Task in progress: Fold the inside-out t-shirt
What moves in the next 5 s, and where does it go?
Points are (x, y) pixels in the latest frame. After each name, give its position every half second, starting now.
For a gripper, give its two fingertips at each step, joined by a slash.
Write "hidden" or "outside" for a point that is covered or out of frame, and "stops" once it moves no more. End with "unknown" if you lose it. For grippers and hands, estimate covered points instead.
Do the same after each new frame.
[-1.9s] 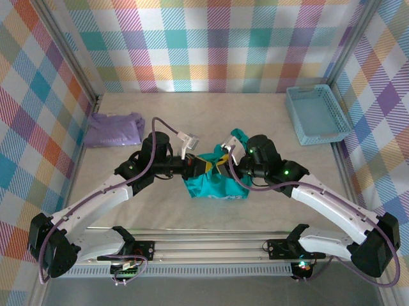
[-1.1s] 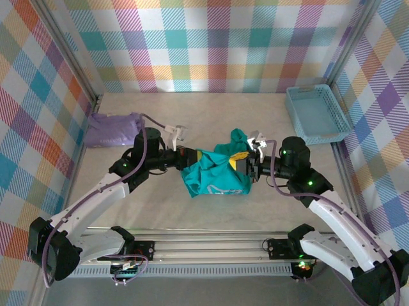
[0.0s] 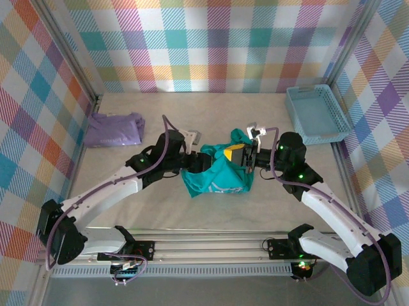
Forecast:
robot's left gripper: (202, 158)/(211, 160) (206, 152)/(206, 152) (207, 157)/(207, 157) (207, 160)/(207, 160) (206, 160)/(206, 160) (204, 156)/(204, 156) (193, 155)/(199, 158) (201, 161)/(208, 166) (205, 162)/(205, 162) (206, 165)/(206, 165) (204, 162)/(204, 162)
robot's right gripper: (225, 152)/(225, 151) (231, 154)/(232, 154) (233, 157)/(237, 155) (222, 169)/(224, 162) (212, 168)/(214, 161) (216, 166)/(216, 165) (207, 157)/(207, 156) (206, 154)/(207, 153) (219, 159)/(225, 151) (216, 169)/(220, 161) (220, 166)/(220, 166)

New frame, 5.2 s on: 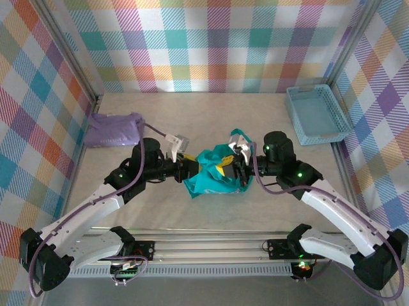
robot's left gripper: (198, 161)/(202, 164) (181, 159)/(192, 166) (192, 155)/(201, 160) (193, 157)/(193, 157) (195, 157)/(195, 157) (195, 157)/(195, 157) (195, 157)/(196, 157) (210, 159)/(211, 159) (191, 158)/(201, 160) (202, 165)/(209, 166) (201, 159)/(201, 159)
robot's right gripper: (217, 167)/(217, 166) (211, 160)/(211, 160) (211, 160)/(212, 159) (217, 159)/(217, 159) (223, 174)/(228, 167) (223, 173)/(225, 170) (237, 165)/(237, 165) (238, 163)/(238, 163) (231, 164)/(231, 164) (231, 166)/(232, 166) (235, 166)/(236, 165)

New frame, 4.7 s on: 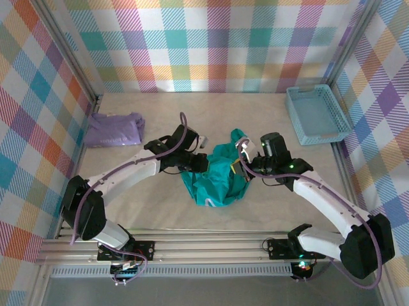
robot's left gripper: (206, 167)/(206, 167) (196, 153)/(196, 153) (199, 154)/(199, 154) (199, 156)/(199, 156) (180, 155)/(188, 152) (185, 164)/(192, 162) (199, 157)/(199, 157) (204, 165)/(204, 165) (205, 171)/(205, 171) (205, 163)/(205, 163) (198, 159)/(203, 163)
robot's right gripper: (232, 166)/(232, 165) (233, 171)/(233, 171) (223, 180)/(227, 173) (212, 168)/(214, 164) (204, 170)/(204, 169) (203, 167)/(204, 166) (210, 166)/(212, 165) (215, 165)/(216, 164) (221, 161)/(222, 160) (216, 168)/(216, 168) (216, 168)/(217, 168)

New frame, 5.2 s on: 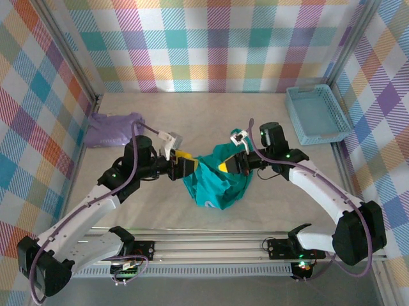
robot's left gripper: (191, 157)/(198, 162) (181, 157)/(187, 169) (195, 160)/(194, 174) (199, 160)/(197, 175) (200, 166)/(196, 181) (203, 167)/(200, 178) (200, 171)/(200, 171) (190, 169)/(190, 169) (190, 169)/(190, 169) (193, 183)/(193, 185) (185, 175)/(194, 188)
robot's right gripper: (220, 167)/(220, 167) (218, 166)/(218, 166) (217, 169)/(216, 169) (216, 170)/(216, 170) (217, 171)/(217, 170) (216, 171)/(216, 170) (216, 170)/(216, 170) (229, 170)/(233, 166) (215, 176)/(219, 172) (217, 164)/(217, 164) (218, 168)/(218, 168)

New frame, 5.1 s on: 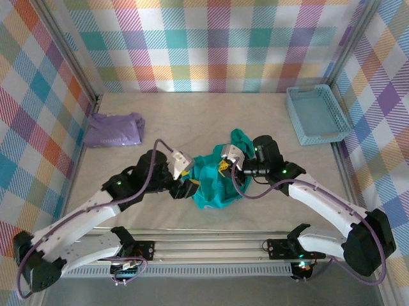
robot's left gripper: (189, 172)/(198, 184) (208, 173)/(211, 176) (209, 175)/(213, 179) (208, 175)/(212, 178) (215, 179)/(215, 179) (219, 182)/(219, 182) (196, 167)/(205, 173) (197, 168)/(206, 172) (212, 170)/(213, 170) (215, 169)/(215, 169) (211, 168)/(211, 168)
robot's right gripper: (218, 168)/(218, 168) (221, 169)/(222, 168) (224, 169)/(224, 168) (224, 169)/(224, 168) (226, 172)/(227, 171) (219, 169)/(219, 169) (215, 160)/(215, 160) (210, 158)/(210, 158) (211, 157)/(212, 157) (217, 155)/(217, 155) (213, 158)/(213, 158)

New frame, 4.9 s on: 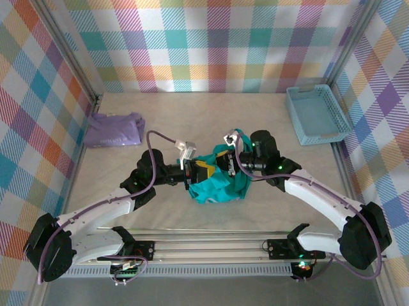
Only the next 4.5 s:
teal t-shirt: (220, 171) (219, 170) (219, 171) (219, 171) (219, 171) (219, 171) (219, 171) (218, 172) (215, 173) (212, 171)
robot's left gripper: (214, 168)/(214, 168) (207, 161)/(208, 161) (192, 158)/(202, 162) (182, 163)/(193, 172) (187, 166)/(194, 179) (194, 166)/(198, 179) (189, 169)/(189, 171) (180, 169)/(181, 169) (173, 168)/(173, 168) (159, 158)/(159, 158)
robot's right gripper: (214, 159)/(214, 158) (209, 155)/(209, 155) (210, 150)/(210, 150) (209, 148)/(209, 148) (206, 152)/(206, 152) (205, 153)/(206, 153) (212, 154)/(212, 153) (219, 164)/(220, 164) (219, 167)/(225, 160) (223, 148)/(233, 143)

